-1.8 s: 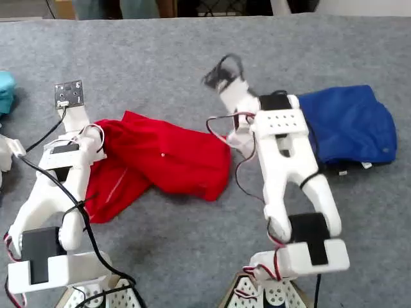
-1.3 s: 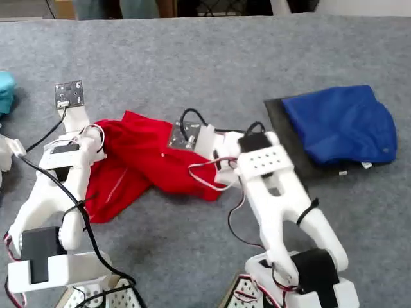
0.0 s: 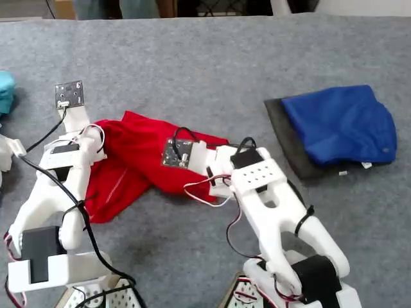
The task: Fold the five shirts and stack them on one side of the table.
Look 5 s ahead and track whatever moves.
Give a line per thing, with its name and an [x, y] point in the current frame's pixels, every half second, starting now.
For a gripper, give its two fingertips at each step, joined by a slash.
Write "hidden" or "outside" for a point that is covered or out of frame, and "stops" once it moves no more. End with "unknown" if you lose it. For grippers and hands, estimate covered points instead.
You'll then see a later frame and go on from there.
red shirt: [152, 164] [152, 164] [152, 164] [152, 164] [152, 164] [152, 164] [152, 164] [152, 164] [152, 164] [145, 158] [144, 110]
left gripper: [94, 151]/[98, 150] [94, 151]/[98, 150] [94, 151]/[98, 150] [94, 151]/[98, 150] [94, 151]/[98, 150] [94, 151]/[98, 150] [94, 151]/[98, 150] [94, 151]/[98, 150] [94, 151]/[98, 150] [87, 118]/[92, 117] [42, 45]/[50, 44]
right gripper: [221, 175]/[231, 148] [222, 168]/[232, 145] [222, 158]/[232, 141] [223, 160]/[232, 142] [221, 166]/[231, 145] [219, 171]/[229, 148] [217, 167]/[227, 148] [218, 157]/[223, 148] [216, 147]/[218, 143] [217, 145]/[219, 141] [274, 69]/[281, 65]

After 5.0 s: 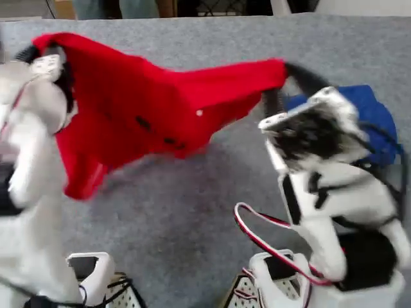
red shirt: [144, 110] [164, 111] [185, 112] [195, 136] [199, 175] [178, 153] [157, 131] [147, 130] [143, 142] [139, 155] [143, 170]
left gripper: [42, 45]/[50, 44] [25, 72]/[31, 71] [7, 99]/[12, 99] [1, 133]/[7, 133] [4, 172]/[13, 172] [19, 121]/[27, 121] [34, 70]/[42, 70] [48, 78]/[55, 78] [62, 123]/[67, 125] [76, 169]/[79, 172] [75, 193]/[78, 196]
right gripper: [274, 69]/[281, 65] [312, 52]/[321, 45] [350, 34]/[362, 26] [370, 49]/[383, 41] [379, 87]/[392, 78] [315, 57]/[325, 51] [252, 28]/[259, 24] [226, 50]/[231, 46] [225, 105]/[229, 101] [224, 160]/[227, 156] [241, 206]/[243, 201]

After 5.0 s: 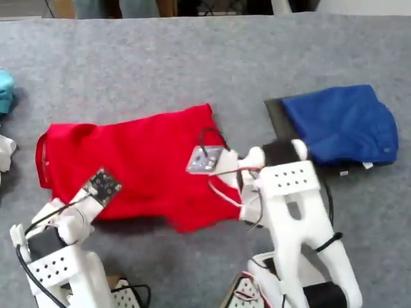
left gripper: [75, 193]/[78, 196] [69, 197]/[73, 199] [67, 196]/[71, 198] [66, 196]/[70, 197] stops
right gripper: [241, 206]/[243, 201] [245, 223]/[250, 202] [236, 237]/[239, 215] [230, 243]/[231, 219] [225, 248]/[222, 224] [224, 246]/[221, 223] [223, 250]/[217, 227] [223, 249]/[217, 229] [223, 247]/[218, 231] [222, 245]/[219, 235] [220, 245]/[218, 234]

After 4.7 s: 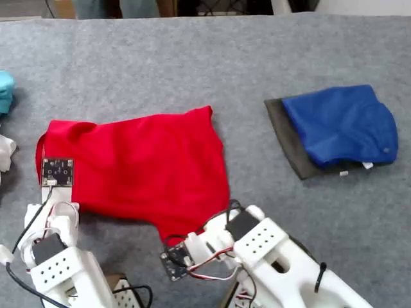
right gripper: [222, 244]/[219, 236] [220, 245]/[217, 233] [218, 247]/[214, 229] [214, 248]/[209, 227] [210, 249]/[203, 227] [209, 249]/[201, 227] [208, 250]/[199, 229] [206, 252]/[197, 231] [205, 251]/[196, 229] [205, 251]/[196, 229] [203, 252]/[194, 231]

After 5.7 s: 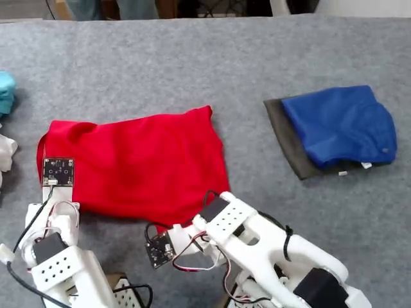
red shirt: [141, 175] [141, 174] [140, 173] [138, 173] [138, 171] [140, 167] [141, 160] [134, 157] stops
left gripper: [64, 195]/[68, 196] [61, 197]/[66, 198] [60, 215]/[75, 217] [44, 229]/[62, 226] [43, 231]/[59, 219] [64, 223]/[80, 215] [38, 202]/[53, 188] [21, 180]/[35, 163] [26, 181]/[42, 166] [35, 235]/[49, 223] [40, 213]/[56, 196]
right gripper: [199, 243]/[196, 235] [209, 229]/[208, 224] [227, 230]/[228, 226] [236, 228]/[236, 224] [241, 211]/[242, 206] [246, 184]/[249, 180] [242, 150]/[245, 146] [212, 130]/[216, 127] [204, 131]/[207, 128] [218, 142]/[222, 139] [219, 144]/[223, 141]

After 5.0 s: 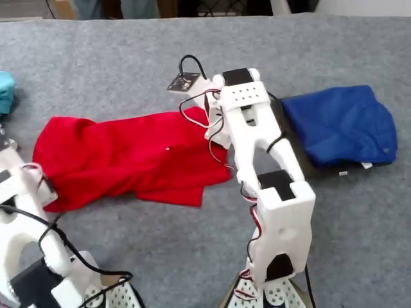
red shirt: [134, 158] [135, 156] [135, 155] [134, 155] [134, 155] [134, 155] [134, 155] [135, 155] [135, 155] [133, 152] [131, 148]
left gripper: [40, 213]/[56, 196] [43, 191]/[61, 176] [42, 177]/[61, 163] [29, 193]/[45, 180] [32, 208]/[45, 195] [34, 204]/[47, 189] [40, 197]/[52, 183] [49, 195]/[58, 185] [54, 189]/[57, 186] [35, 166]/[38, 162] [11, 138]/[14, 135]
right gripper: [219, 144]/[223, 141] [221, 143]/[230, 136] [221, 142]/[232, 135] [221, 143]/[232, 136] [221, 149]/[233, 141] [222, 153]/[233, 145] [222, 153]/[233, 145] [222, 153]/[233, 145] [222, 153]/[230, 146] [222, 136]/[227, 132] [223, 112]/[227, 108]

